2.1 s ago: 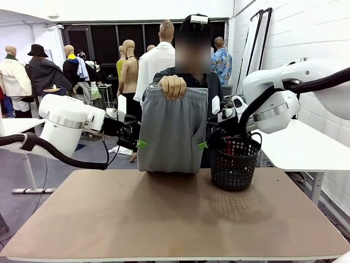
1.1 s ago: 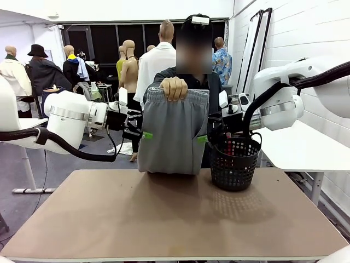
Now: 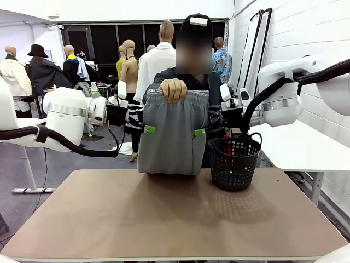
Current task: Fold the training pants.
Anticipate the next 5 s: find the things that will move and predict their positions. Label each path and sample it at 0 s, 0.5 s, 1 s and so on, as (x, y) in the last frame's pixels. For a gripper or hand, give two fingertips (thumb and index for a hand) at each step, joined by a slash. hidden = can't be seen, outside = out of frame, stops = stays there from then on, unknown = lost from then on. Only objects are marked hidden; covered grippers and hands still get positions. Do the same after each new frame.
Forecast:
hand on the left: (185, 95)/(182, 100) (196, 89)/(182, 101) (198, 87)/(181, 101) (197, 86)/(181, 100) (196, 85)/(180, 100) (195, 87)/(179, 102) (193, 90)/(177, 105) (193, 91)/(177, 105) (190, 91)/(178, 95) (172, 85)/(164, 81) outside
robot's left gripper: (155, 129)/(155, 115) (155, 127)/(155, 114) (158, 124)/(157, 111) (158, 123)/(158, 111) (161, 121)/(161, 115) (162, 120)/(162, 119) (160, 122)/(160, 122) stops
robot's right gripper: (193, 117)/(194, 132) (189, 117)/(191, 131) (189, 114)/(190, 127) (189, 113)/(191, 126) (186, 115)/(186, 121) (184, 117)/(184, 117) (185, 119)/(185, 119) stops

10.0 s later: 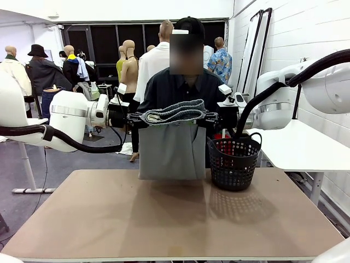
hand on the left: outside (161, 108)/(163, 112) (161, 107)/(162, 112) (162, 108)/(164, 112) outside (164, 105)/(165, 106) (163, 106)/(163, 108) (165, 103)/(164, 101) (163, 100)/(164, 97) (161, 102)/(160, 103) (160, 103)/(159, 105)
hand on the right: outside outside (192, 105)/(198, 98) outside (183, 100)/(180, 98) (187, 100)/(184, 99) outside outside outside outside outside

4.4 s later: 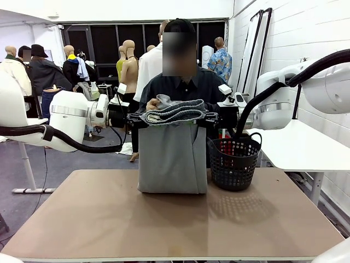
hand on the left: (161, 101)/(160, 102) (160, 103)/(159, 105) (159, 104)/(159, 108) (165, 106)/(164, 111) (169, 105)/(168, 109) (165, 103)/(165, 103) (163, 106)/(161, 110) (170, 104)/(167, 108) (169, 102)/(167, 105) (161, 99)/(161, 103) (154, 96)/(155, 101)
hand on the right: outside outside (188, 99)/(191, 102) (186, 98)/(186, 100) (186, 98)/(185, 100) outside outside (196, 104)/(200, 109) (193, 102)/(197, 107) (189, 99)/(191, 104) (185, 96)/(185, 101)

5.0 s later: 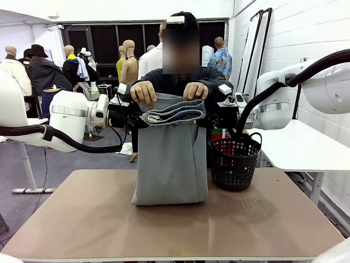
hand on the left: (154, 96)/(155, 101) (164, 94)/(161, 98) (174, 92)/(167, 95) (177, 97)/(172, 103) (175, 101)/(172, 110) (171, 100)/(167, 108) (176, 98)/(172, 105) (179, 98)/(176, 104) stops
hand on the right: (185, 96)/(185, 101) (185, 96)/(187, 105) (184, 97)/(188, 109) (182, 98)/(186, 108) (182, 99)/(184, 104) (181, 99)/(180, 104) (179, 99)/(178, 105) (180, 99)/(178, 106) outside outside outside

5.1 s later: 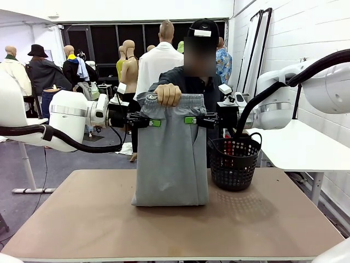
hand on the left: (179, 99)/(175, 105) (180, 99)/(176, 105) (180, 99)/(176, 105) (180, 99)/(176, 105) (181, 99)/(176, 105) (181, 99)/(177, 105) (182, 99)/(178, 105) (183, 99)/(179, 105) (184, 99)/(180, 105) stops
robot's left gripper: (160, 123)/(160, 123) (161, 123)/(161, 123) (160, 125)/(160, 121) (156, 126)/(157, 119) (154, 125)/(155, 118) (151, 123)/(151, 116) (146, 124)/(144, 116) stops
robot's right gripper: (185, 119)/(185, 120) (185, 120)/(185, 121) (184, 119)/(186, 122) (186, 118)/(190, 124) (187, 118)/(190, 124) (191, 116)/(193, 123) (198, 117)/(199, 124) (204, 116)/(203, 123) (205, 115)/(203, 121) (203, 116)/(202, 120) (200, 117)/(200, 121)

